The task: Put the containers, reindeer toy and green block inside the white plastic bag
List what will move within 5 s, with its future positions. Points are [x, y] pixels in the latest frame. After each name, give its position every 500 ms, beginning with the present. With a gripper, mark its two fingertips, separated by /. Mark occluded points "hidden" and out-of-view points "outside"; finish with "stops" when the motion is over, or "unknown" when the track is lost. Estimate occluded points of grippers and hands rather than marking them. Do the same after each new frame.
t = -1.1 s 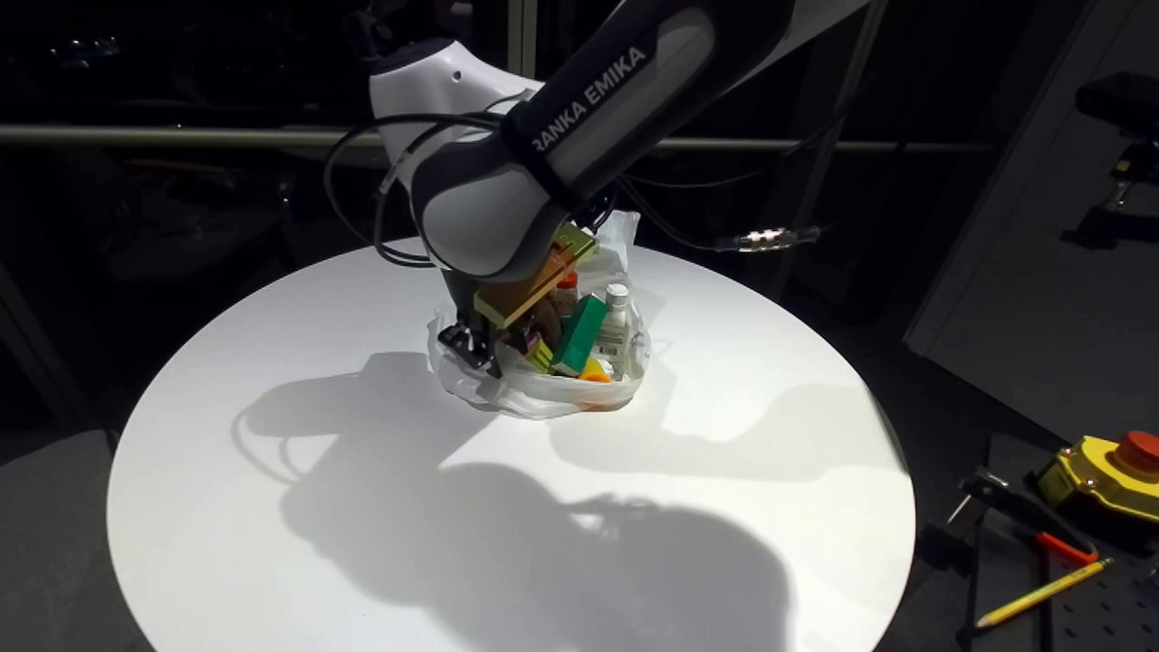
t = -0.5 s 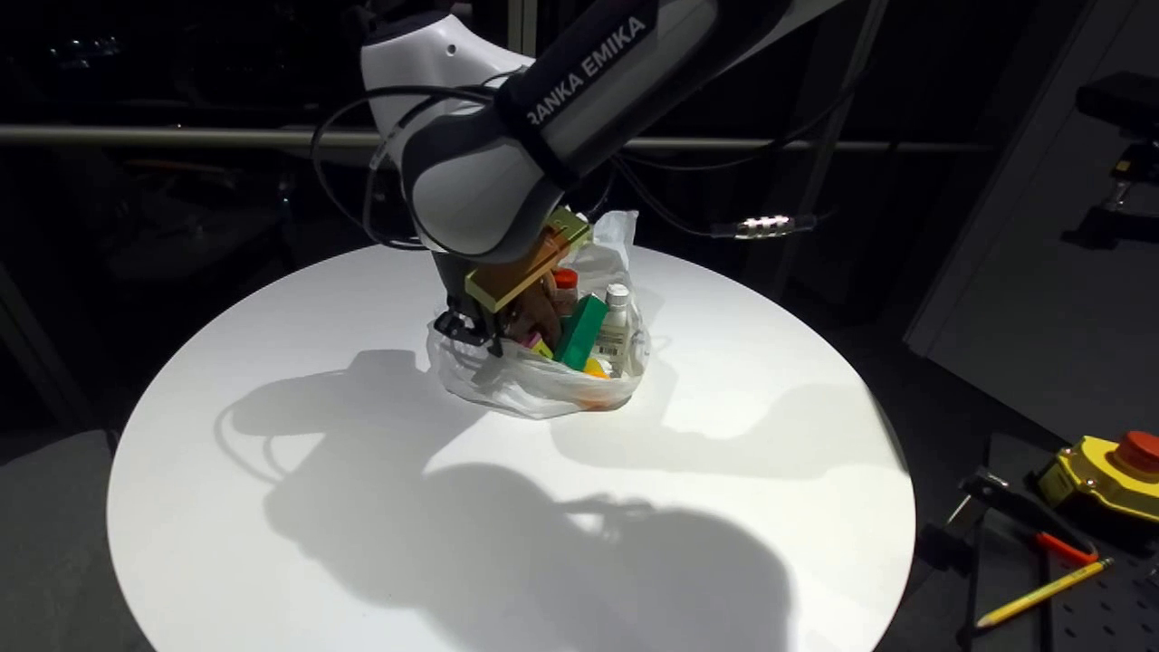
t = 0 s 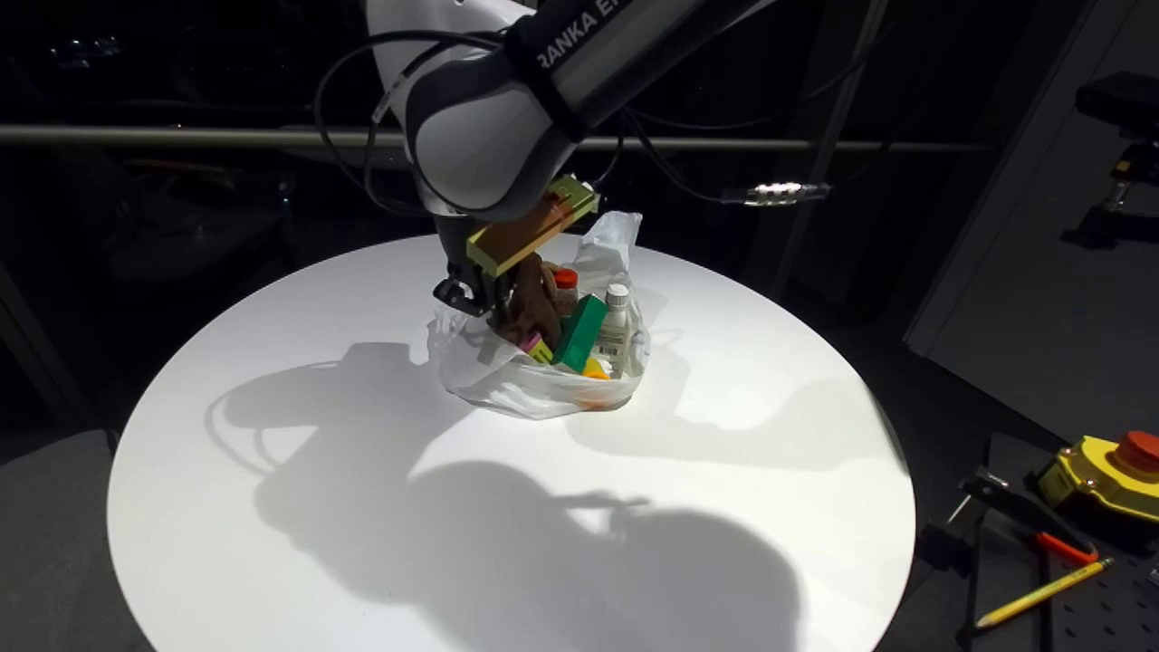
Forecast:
gripper: [502, 321]/[496, 325] [511, 314]/[507, 317] [513, 314]/[483, 339] [523, 325]/[480, 366] [519, 342]/[489, 371] [505, 359]/[500, 364] [506, 365]/[504, 367] [510, 345]/[508, 347] [505, 324]/[503, 325] [502, 322]/[501, 323] [504, 301]/[502, 302]

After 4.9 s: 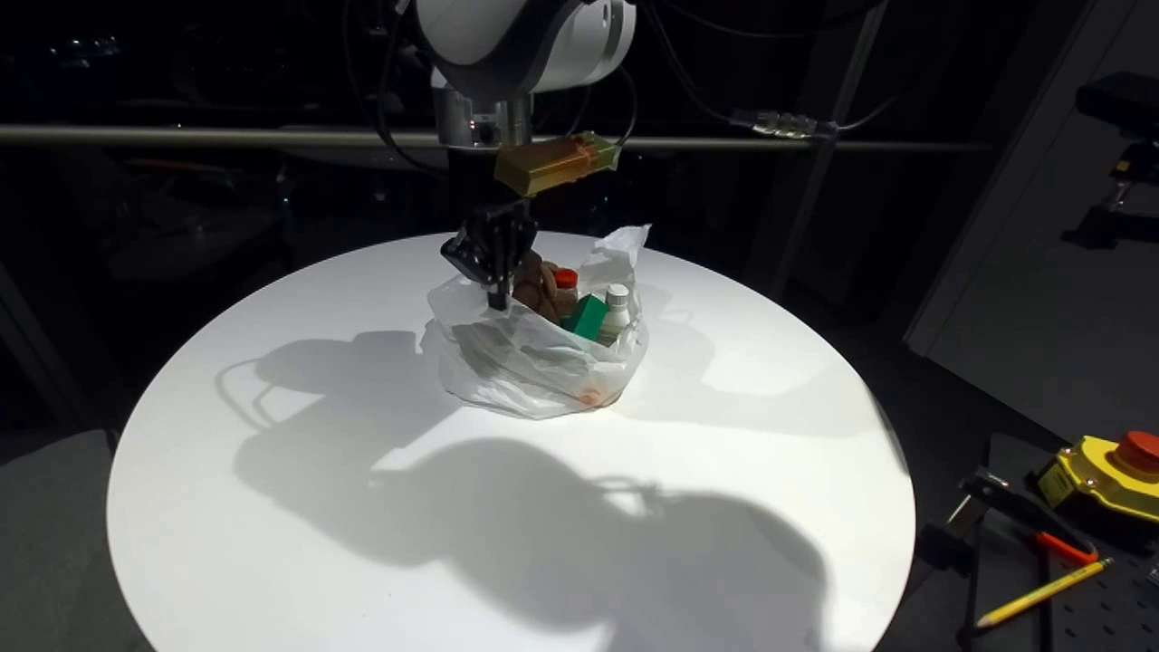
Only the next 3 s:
gripper: [503, 306]/[502, 306] [509, 293]/[508, 293] [526, 276]/[513, 284] [574, 238]/[531, 264] [706, 248]/[660, 285] [834, 297]/[799, 342] [852, 297]/[818, 343]

